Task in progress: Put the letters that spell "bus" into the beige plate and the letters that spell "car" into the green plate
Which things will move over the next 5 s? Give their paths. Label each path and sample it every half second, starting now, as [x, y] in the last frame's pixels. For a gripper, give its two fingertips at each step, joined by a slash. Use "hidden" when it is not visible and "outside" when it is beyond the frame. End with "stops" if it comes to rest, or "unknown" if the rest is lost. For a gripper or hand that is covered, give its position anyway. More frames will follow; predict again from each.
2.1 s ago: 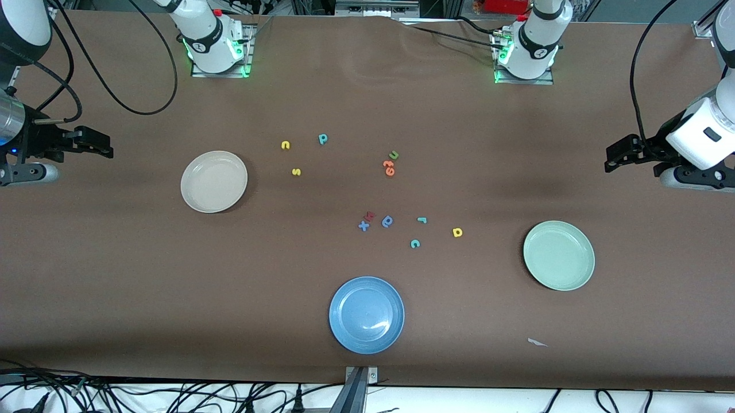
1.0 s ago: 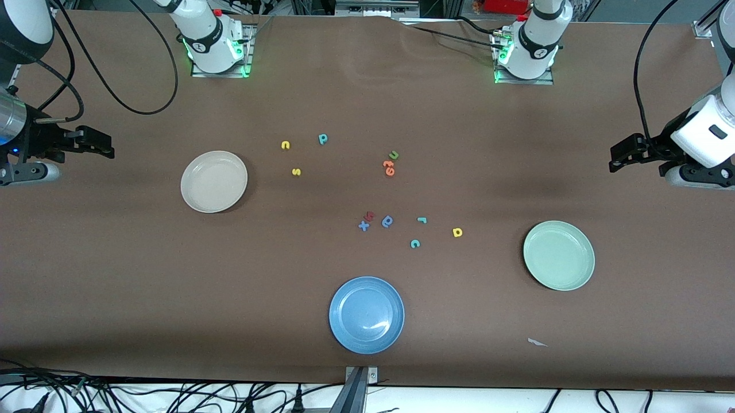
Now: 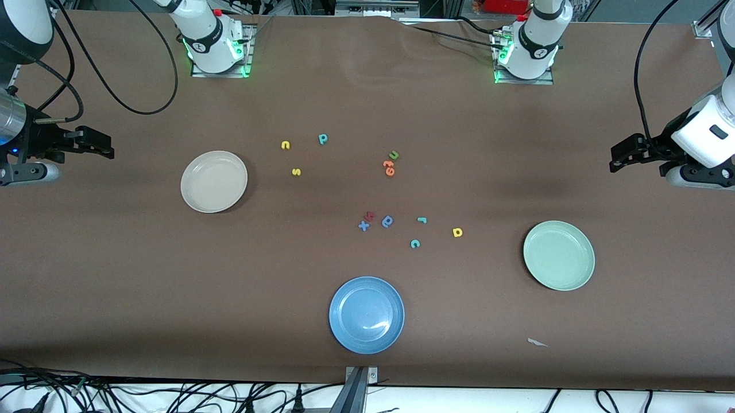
robot's right gripper: [67, 159]/[112, 155] [67, 159]/[112, 155] [67, 159]/[112, 155] [67, 159]/[112, 155] [67, 159]/[111, 155] [66, 159]/[110, 155] [56, 158]/[100, 155] [53, 157]/[96, 156] [64, 156]/[106, 153] [90, 160]/[130, 155] [156, 172]/[194, 168]

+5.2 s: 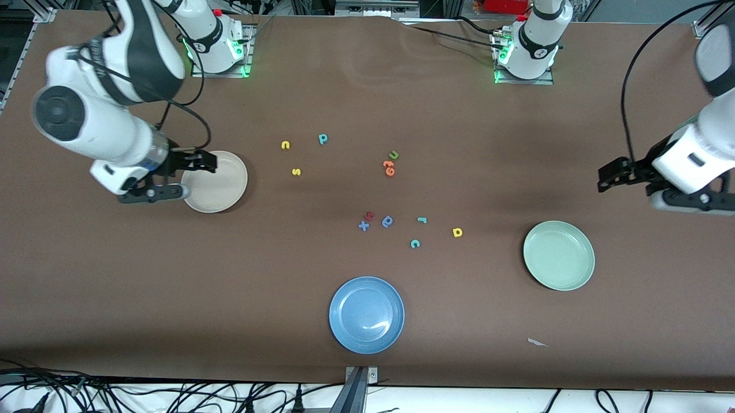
yellow letter a: [457, 232] [457, 232] [457, 232] [457, 232] hidden hidden hidden hidden hidden hidden [528, 248]
robot's left gripper: [601, 187]/[645, 191] [507, 225]/[544, 226] [459, 235]/[490, 234] [445, 230]/[474, 231] [445, 230]/[468, 230] [444, 230]/[461, 230] [447, 230]/[462, 230] [448, 231]/[461, 231] [450, 232]/[459, 232] [467, 239]/[476, 239] [522, 246]/[532, 246]
robot's right gripper: [175, 173]/[211, 169] [225, 163]/[259, 159] [256, 153]/[286, 150] [261, 150]/[289, 146] [270, 151]/[296, 147] [277, 145]/[303, 141] [276, 146]/[302, 140] [279, 147]/[297, 143] [282, 148]/[293, 145] [282, 148]/[291, 146] [269, 152]/[278, 151]

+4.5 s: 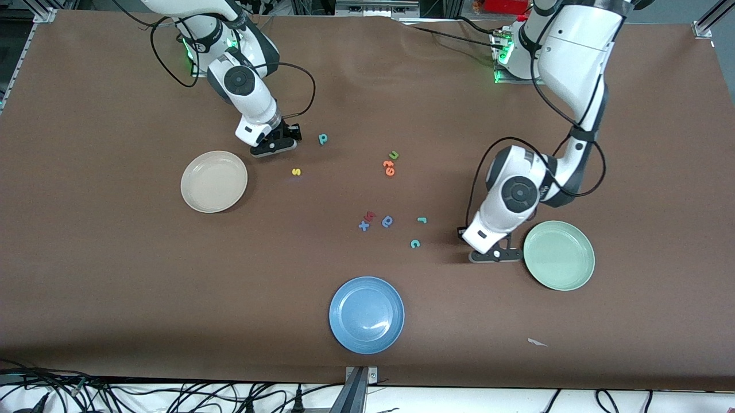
yellow letter u: hidden [274, 152] [250, 164] [227, 176] stops
yellow letter a: hidden [529, 248] [543, 247] [556, 247] stops
robot's left gripper: [470, 241]/[479, 240] [525, 246]/[536, 247] [555, 246]/[577, 249] [476, 236]/[508, 236] [424, 225]/[454, 221] [410, 224]/[438, 220] [412, 222]/[431, 220] [413, 221]/[428, 219] stops
robot's right gripper: [281, 149]/[291, 146] [268, 153]/[276, 151] [248, 157]/[256, 155] [212, 171]/[228, 165] [212, 171]/[242, 162] [268, 174]/[297, 166] [280, 183]/[308, 176] [279, 178]/[306, 172] [281, 177]/[306, 171] [285, 177]/[304, 173] [290, 177]/[303, 174]

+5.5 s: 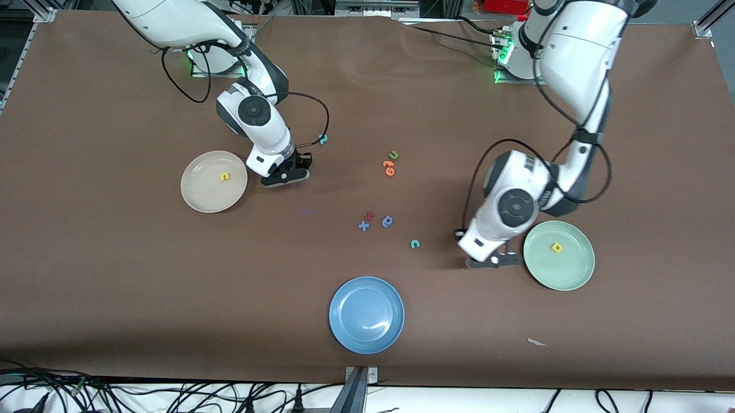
robot's left gripper: [468, 239]/[478, 238] [539, 250]/[550, 250] [537, 249]/[562, 253] [452, 248]/[482, 242] [413, 252]/[440, 241] [405, 254]/[429, 242] [406, 252]/[423, 244] [404, 251]/[418, 244] [408, 251]/[416, 247] [410, 251]/[418, 248] [461, 255]/[470, 253]
robot's right gripper: [292, 176]/[300, 174] [264, 179]/[272, 178] [229, 185]/[238, 182] [220, 186]/[237, 181] [234, 177]/[256, 174] [291, 156]/[313, 155] [311, 143]/[334, 143] [321, 131]/[343, 127] [317, 132]/[340, 127] [314, 140]/[336, 134] [314, 140]/[334, 136]

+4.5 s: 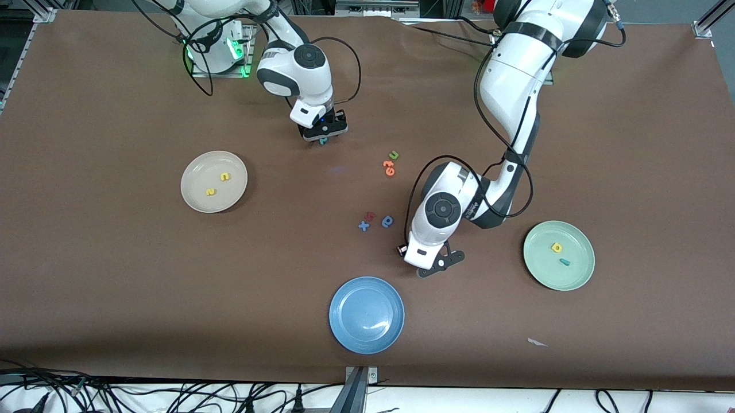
teal letter b: [323, 139] [323, 139] [323, 139] [323, 139] [323, 139] [323, 139] hidden hidden hidden hidden [310, 148]
robot's left gripper: [411, 251]/[420, 248] [468, 255]/[477, 253] [547, 254]/[557, 255] [546, 251]/[575, 256] [577, 252]/[613, 255] [607, 229]/[648, 233] [619, 204]/[663, 209] [620, 200]/[664, 204] [620, 193]/[664, 198] [617, 189]/[661, 193] [616, 189]/[660, 193]
robot's right gripper: [314, 140]/[336, 135] [314, 140]/[334, 135] [314, 139]/[331, 134] [314, 139]/[331, 134] [314, 141]/[329, 137] [316, 142]/[329, 138] [321, 147]/[334, 143] [321, 147]/[334, 143] [320, 147]/[330, 144] [320, 147]/[330, 144] [311, 154]/[322, 151]

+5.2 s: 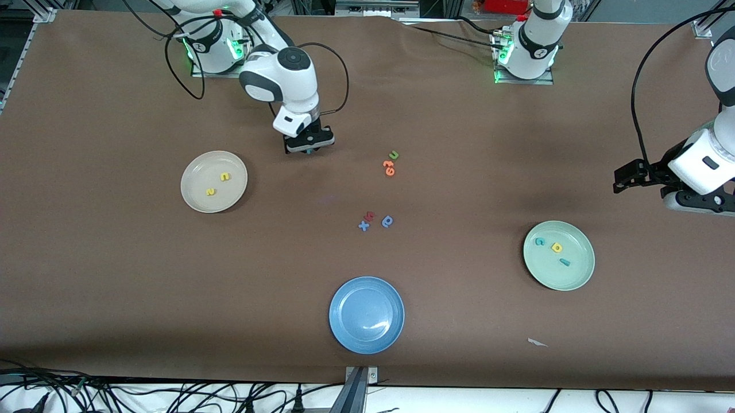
teal letter b: [310, 148] [256, 168] [243, 174] [230, 180] [217, 186] stops
robot's right gripper: [306, 156]/[317, 154] [247, 178]/[259, 176] [212, 186]/[224, 184] [205, 185]/[232, 180] [199, 179]/[231, 176] [194, 160]/[231, 159] [117, 156]/[161, 152] [70, 170]/[114, 165] [87, 173]/[128, 167] [96, 175]/[138, 168] [74, 170]/[118, 165]

